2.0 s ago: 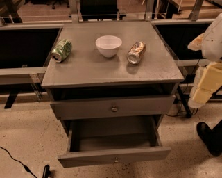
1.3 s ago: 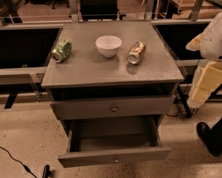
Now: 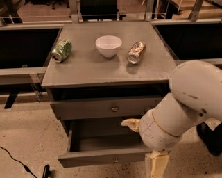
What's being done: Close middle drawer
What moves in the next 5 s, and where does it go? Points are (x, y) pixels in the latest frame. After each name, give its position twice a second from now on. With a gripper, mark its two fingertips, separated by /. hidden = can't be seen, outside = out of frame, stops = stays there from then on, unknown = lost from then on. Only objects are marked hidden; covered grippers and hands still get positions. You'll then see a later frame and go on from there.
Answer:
robot gripper: (122, 123)/(150, 177) (124, 128)/(148, 177) (126, 141)/(144, 177) (125, 152)/(139, 177) (123, 160)/(136, 177) (123, 169)/(133, 177) (126, 177)/(133, 177) (126, 177)/(130, 177) (125, 177)/(128, 177) (123, 174)/(126, 177) (122, 168)/(124, 172)

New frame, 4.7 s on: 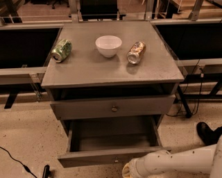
grey wooden drawer with metal knob: (114, 143) (114, 141) (113, 140) (113, 139) (113, 138) (113, 137) (113, 136) (113, 135) (113, 134) stops
robot gripper: (123, 172)/(126, 176) (122, 165)/(124, 170) (121, 162)/(123, 166) (121, 160)/(122, 164) (120, 159)/(121, 162) (120, 157)/(121, 161) (120, 155)/(121, 159) (120, 154)/(121, 157) (119, 153)/(121, 156) (119, 152)/(120, 155) (119, 150)/(120, 154)

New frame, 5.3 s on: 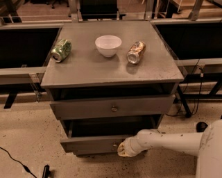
robot gripper: (118, 149)/(119, 153) (119, 149)/(120, 153) (118, 151)/(119, 155) (119, 153)/(120, 157) (119, 149)/(120, 153) (119, 147)/(120, 151) (119, 146)/(120, 150) (119, 145)/(120, 149) (119, 145)/(120, 148) (118, 152)/(119, 156) (118, 156)/(120, 160)

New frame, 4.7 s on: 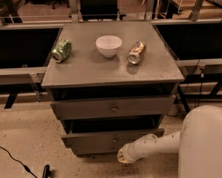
grey wooden drawer with metal knob: (112, 129) (112, 129) (112, 129) (112, 129) (112, 129) (112, 129) (112, 128) (112, 126) (112, 125) stops
robot gripper: (118, 155)/(119, 159) (118, 156)/(120, 160) (117, 151)/(118, 155) (116, 145)/(117, 149) (116, 145)/(117, 149) (116, 145)/(117, 149) (115, 145)/(116, 148) (114, 143)/(115, 146) (114, 141)/(115, 144) stops

